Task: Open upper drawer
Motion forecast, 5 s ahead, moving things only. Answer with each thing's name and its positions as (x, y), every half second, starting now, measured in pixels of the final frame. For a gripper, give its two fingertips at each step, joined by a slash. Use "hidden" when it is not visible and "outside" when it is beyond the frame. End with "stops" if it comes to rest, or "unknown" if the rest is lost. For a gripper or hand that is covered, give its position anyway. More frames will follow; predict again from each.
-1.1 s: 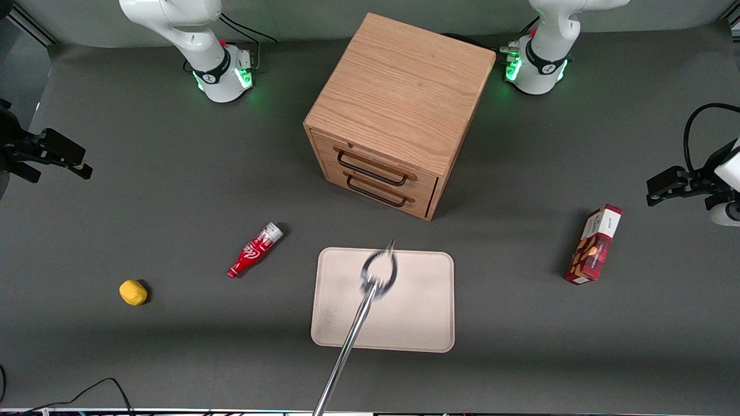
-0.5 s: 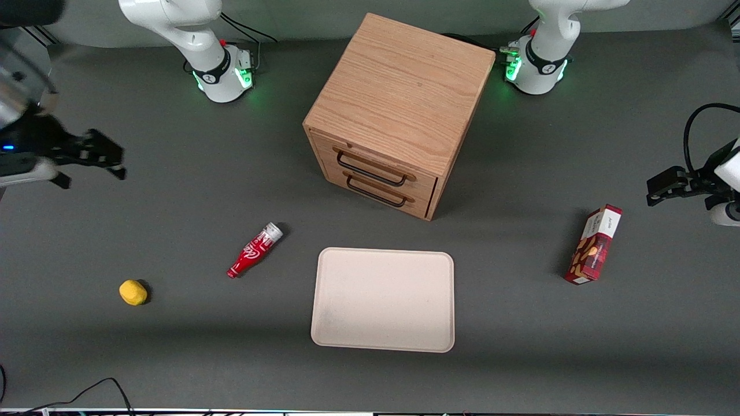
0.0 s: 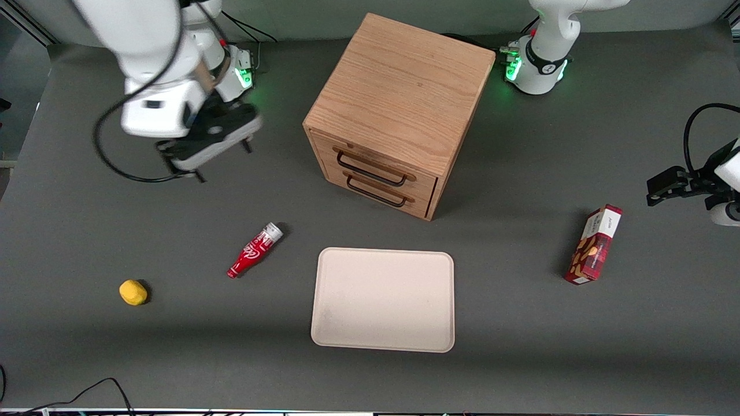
wooden upper drawer with black handle: (393, 120) (393, 120) (393, 120) (393, 120) (389, 129) (384, 138) (372, 163) (360, 189) (353, 204) stops
gripper: (201, 179)/(244, 152) (307, 189)/(332, 155) (340, 215)/(356, 178) (354, 204)/(368, 169) (360, 209)/(374, 175) (349, 226)/(363, 192) (329, 257)/(344, 221) (310, 283)/(326, 247) (297, 302)/(316, 265) (245, 285)/(274, 247) (24, 195)/(78, 172)

